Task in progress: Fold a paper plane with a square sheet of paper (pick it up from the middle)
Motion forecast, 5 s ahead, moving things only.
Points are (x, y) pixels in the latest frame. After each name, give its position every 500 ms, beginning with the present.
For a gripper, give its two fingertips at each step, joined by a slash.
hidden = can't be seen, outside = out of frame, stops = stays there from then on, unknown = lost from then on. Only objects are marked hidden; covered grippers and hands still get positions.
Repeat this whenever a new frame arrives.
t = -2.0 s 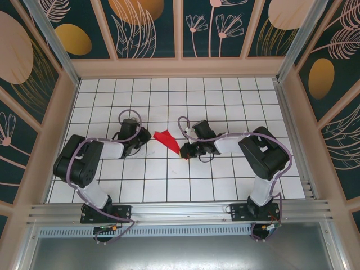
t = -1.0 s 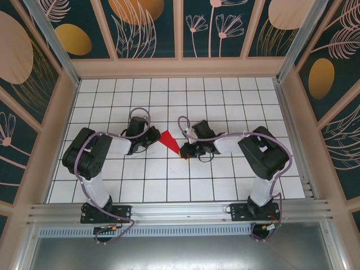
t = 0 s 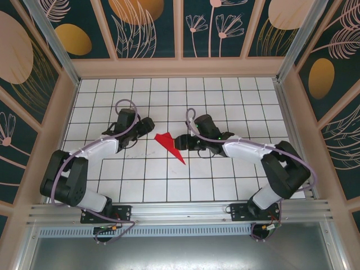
red paper plane: (169, 145) (169, 145) (169, 145) (169, 146) (169, 146) (169, 146) (170, 146) (188, 126) (186, 139) (186, 145) (187, 145)
robot's left gripper: (140, 130)/(151, 124) (160, 137)/(176, 132) (162, 143)/(174, 140) (164, 144)/(170, 142) (164, 146)/(169, 144) (165, 149)/(171, 147) (165, 145)/(166, 145) (182, 130)/(182, 129) (182, 146)/(182, 146) stops
robot's right gripper: (175, 144)/(184, 144) (194, 137)/(207, 141) (197, 137)/(210, 142) (195, 136)/(207, 141) (194, 136)/(207, 141) (194, 137)/(207, 141) (195, 137)/(207, 141) (197, 127)/(208, 131) (195, 138)/(199, 140) (187, 140)/(191, 141) (186, 142)/(191, 142)

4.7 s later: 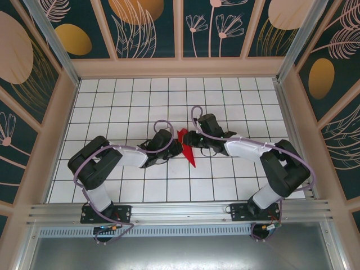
red paper plane: (186, 145) (187, 145) (188, 145) (189, 145) (189, 145) (190, 146) (192, 144) (195, 141) (194, 138) (192, 123) (192, 113)
robot's left gripper: (181, 148)/(182, 147) (181, 148)/(182, 148) (181, 148)/(182, 148) (182, 148)/(182, 148) (183, 148)/(183, 148) (183, 148)/(184, 148) (181, 149)/(185, 147) (157, 145)/(172, 137) (152, 149)/(167, 140) (144, 149)/(160, 139) (143, 149)/(159, 140)
robot's right gripper: (184, 140)/(188, 140) (187, 142)/(194, 142) (186, 146)/(195, 146) (186, 152)/(194, 152) (188, 155)/(194, 155) (191, 152)/(194, 152) (192, 153)/(192, 153) (196, 146)/(198, 146) (196, 145)/(197, 146) (194, 120)/(194, 120) (193, 119)/(195, 119)

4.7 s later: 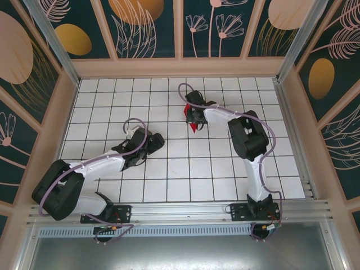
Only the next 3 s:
robot's left gripper: (144, 149)/(159, 140) (140, 145)/(156, 136) (119, 119)/(137, 110) (87, 137)/(107, 127) (85, 137)/(105, 129) (93, 128)/(113, 124) (95, 123)/(115, 120)
robot's right gripper: (194, 118)/(194, 118) (193, 118)/(196, 119) (202, 90)/(216, 93) (254, 115)/(272, 124) (248, 121)/(267, 126) (242, 121)/(261, 124) (243, 121)/(262, 124)

